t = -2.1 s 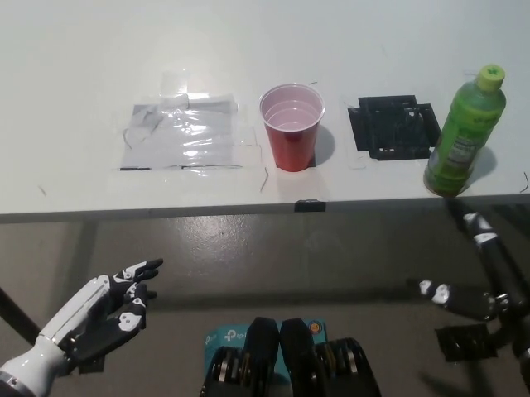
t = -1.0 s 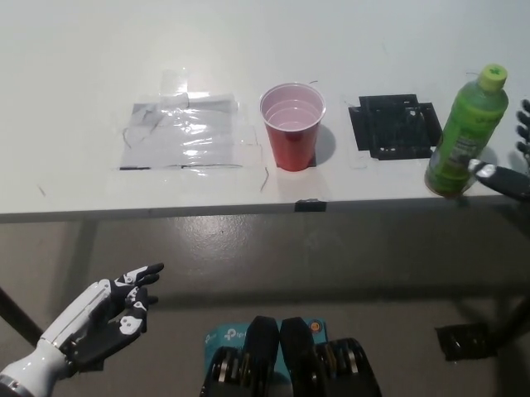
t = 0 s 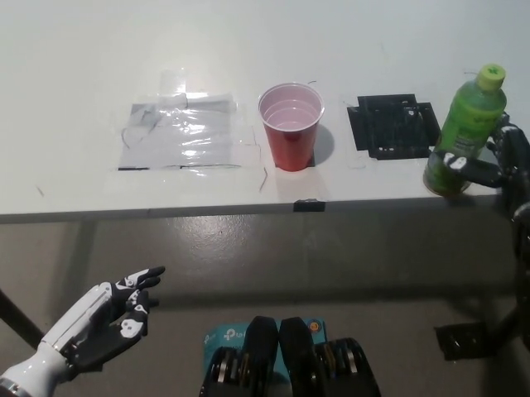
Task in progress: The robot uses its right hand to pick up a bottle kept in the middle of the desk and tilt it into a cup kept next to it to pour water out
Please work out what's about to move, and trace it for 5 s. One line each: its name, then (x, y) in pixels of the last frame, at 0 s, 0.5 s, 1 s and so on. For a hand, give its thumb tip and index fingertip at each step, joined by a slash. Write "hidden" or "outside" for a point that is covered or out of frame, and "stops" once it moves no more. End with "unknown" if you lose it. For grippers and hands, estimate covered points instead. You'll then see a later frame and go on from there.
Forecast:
green plastic bottle: (465, 134) (455, 131) (444, 126) (440, 126) (408, 110) (364, 85) (352, 68) (337, 40) (323, 56) (324, 39) (341, 50)
left robot hand: (144, 291)/(165, 269) (148, 294)/(170, 271) (152, 296)/(174, 273) (157, 298)/(178, 275) (159, 301)/(181, 280) (161, 302)/(183, 281) (163, 299)/(185, 280) (165, 299)/(187, 280) (164, 299)/(186, 280) (163, 301)/(185, 282) (164, 306)/(185, 287)
right robot hand: (434, 152)/(488, 112) (425, 150)/(469, 113) (421, 139)/(454, 108) (418, 139)/(449, 108) (399, 131)/(415, 87) (371, 112)/(367, 64) (373, 92)/(355, 47) (364, 56)/(338, 17) (355, 65)/(318, 36) (355, 53)/(325, 15) (353, 66)/(348, 26)

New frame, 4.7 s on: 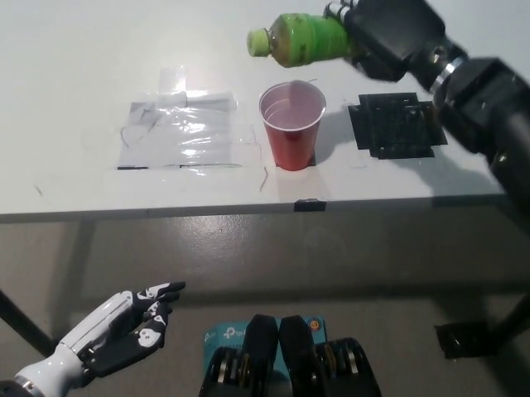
green plastic bottle: (320, 39) (354, 58) (393, 74) (411, 83) (385, 84) (392, 83) (398, 82) (410, 82) (426, 88) (426, 99) (433, 99)
right robot hand: (349, 56)/(324, 14) (356, 73)/(364, 33) (377, 86)/(406, 56) (391, 91)/(423, 74) (365, 98)/(397, 74) (376, 98)/(403, 67) (382, 96)/(411, 62) (391, 94)/(431, 60) (403, 103)/(453, 62) (405, 126)/(451, 76) (400, 152)/(456, 92)

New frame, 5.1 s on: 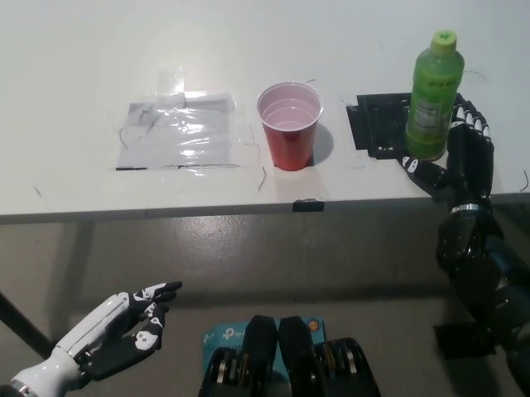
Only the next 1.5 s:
green plastic bottle: (434, 98) (436, 99) (434, 106) (432, 111)
right robot hand: (399, 155)/(457, 93) (405, 154)/(463, 88) (408, 210)/(452, 147) (410, 250)/(445, 189)

